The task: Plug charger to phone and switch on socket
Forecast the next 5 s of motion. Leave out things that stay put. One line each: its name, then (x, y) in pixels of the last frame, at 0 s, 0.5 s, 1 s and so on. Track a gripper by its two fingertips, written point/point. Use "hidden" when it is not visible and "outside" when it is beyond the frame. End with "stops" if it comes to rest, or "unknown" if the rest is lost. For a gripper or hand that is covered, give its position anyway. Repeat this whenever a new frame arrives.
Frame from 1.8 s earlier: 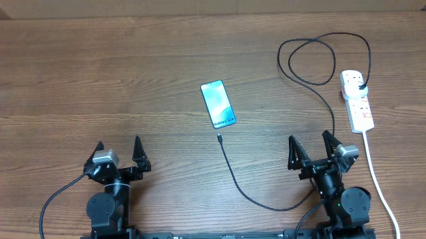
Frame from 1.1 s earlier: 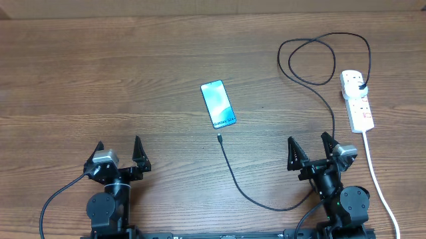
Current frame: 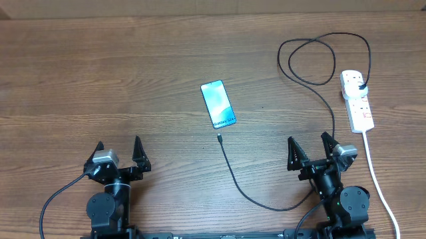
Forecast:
robot's left gripper: (101, 143)/(136, 138) (101, 143)/(136, 138) (101, 143)/(136, 138) (122, 141)/(155, 144) (140, 117)/(174, 120) (183, 105)/(215, 110) (190, 115)/(219, 113) (193, 103)/(226, 95) (202, 106)/(231, 97) (206, 111)/(233, 103) (206, 111)/(233, 102)

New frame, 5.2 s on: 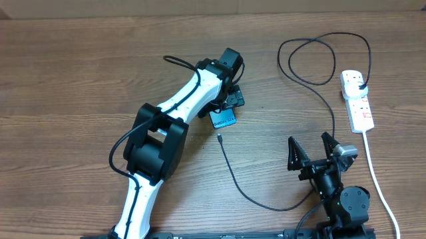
blue-screen Galaxy smartphone: (218, 104) (218, 105) (216, 104) (215, 103) (214, 102) (211, 102) (210, 105) stops
robot's left gripper: (205, 111)/(233, 103) (205, 113)/(229, 106) (203, 115)/(223, 110) (202, 117)/(223, 112) (201, 107)/(222, 103) (199, 103)/(221, 99) (200, 113)/(220, 108) stops
robot's right gripper: (293, 139)/(324, 135) (293, 139)/(324, 135) (293, 139)/(324, 135) (293, 139)/(324, 135) (293, 139)/(324, 135) (293, 139)/(324, 135) (291, 140)/(321, 135) (273, 154)/(292, 143) (271, 159)/(278, 154) (270, 160)/(278, 155) (267, 164)/(275, 157)

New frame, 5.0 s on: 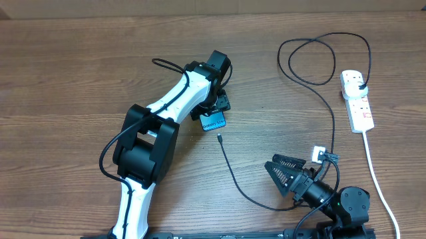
blue-screen Galaxy smartphone: (210, 108) (208, 110) (211, 112) (217, 107) (223, 102) (232, 94) (238, 84) (226, 84) (216, 83) (194, 99) (200, 102)
robot's left gripper: (199, 115)/(220, 109) (199, 117)/(219, 110) (203, 120)/(223, 112) (212, 112)/(232, 102) (217, 110)/(236, 99) (223, 105)/(241, 94) (194, 70)/(226, 66) (218, 88)/(232, 87) (223, 82)/(224, 81) (192, 97)/(192, 96) (205, 101)/(205, 101)
robot's right gripper: (267, 164)/(275, 157) (266, 156)/(281, 159) (257, 137)/(276, 140) (239, 129)/(261, 130) (226, 111)/(243, 117) (233, 107)/(233, 107) (260, 82)/(260, 82) (229, 96)/(229, 96) (225, 92)/(226, 93) (227, 112)/(246, 113) (221, 143)/(249, 134)

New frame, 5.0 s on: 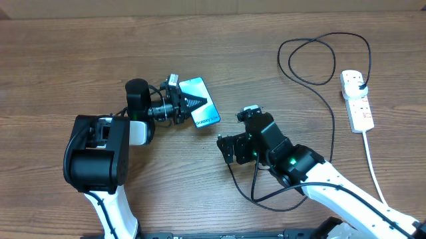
robot's right gripper: (221, 143)/(249, 134) (223, 147)/(251, 138) (244, 159)/(274, 153) (242, 158)/(272, 154) (242, 157)/(272, 154) (241, 157)/(271, 153) (236, 152)/(265, 149) (222, 141)/(251, 136) (213, 146)/(242, 135) (209, 140)/(237, 130) (210, 139)/(236, 130)

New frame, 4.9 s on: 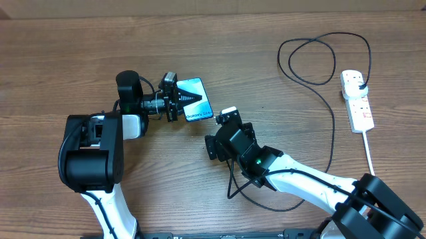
blue-screen Galaxy smartphone: (195, 100) (195, 100) (195, 100) (195, 100) (195, 100) (193, 99) (197, 100) (193, 98) (184, 95) (174, 92) (173, 92)
robot's left gripper: (200, 99)/(200, 98) (200, 99)/(200, 98) (200, 99)/(200, 98) (200, 99)/(200, 98) (200, 99)/(200, 98) (199, 98)/(199, 98) (200, 100)/(200, 99) (214, 101)/(214, 101) (193, 91)/(193, 91) (179, 90)/(179, 89) (179, 90)/(179, 89)
robot's right gripper: (210, 138)/(236, 129) (216, 139)/(237, 132) (216, 147)/(232, 140) (215, 145)/(225, 140) (220, 144)/(224, 143) (221, 151)/(221, 151) (221, 139)/(221, 139) (224, 142)/(224, 142) (212, 148)/(229, 144) (208, 139)/(235, 128) (211, 144)/(228, 135)

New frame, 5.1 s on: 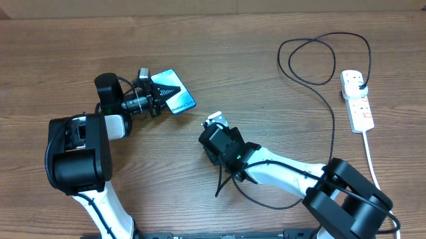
blue-screen Galaxy smartphone: (173, 92) (173, 92) (173, 92) (181, 94) (198, 96) (215, 95) (222, 95) stops
black charging cable connector: hidden hidden hidden (213, 137) (220, 138) (234, 136) (238, 133) (232, 131) (230, 128) stops
robot's left gripper: (179, 90)/(179, 89) (179, 90)/(179, 89) (179, 90)/(179, 90) (182, 94)/(181, 93) (208, 97)/(208, 97) (227, 100)/(227, 100) (228, 95)/(228, 95) stops
robot's right gripper: (212, 144)/(228, 136) (213, 142)/(223, 137) (220, 141)/(220, 141) (213, 138)/(213, 138) (224, 139)/(224, 139) (240, 136)/(240, 136) (239, 135)/(239, 135) (233, 132)/(233, 132) (231, 129)/(231, 129) stops

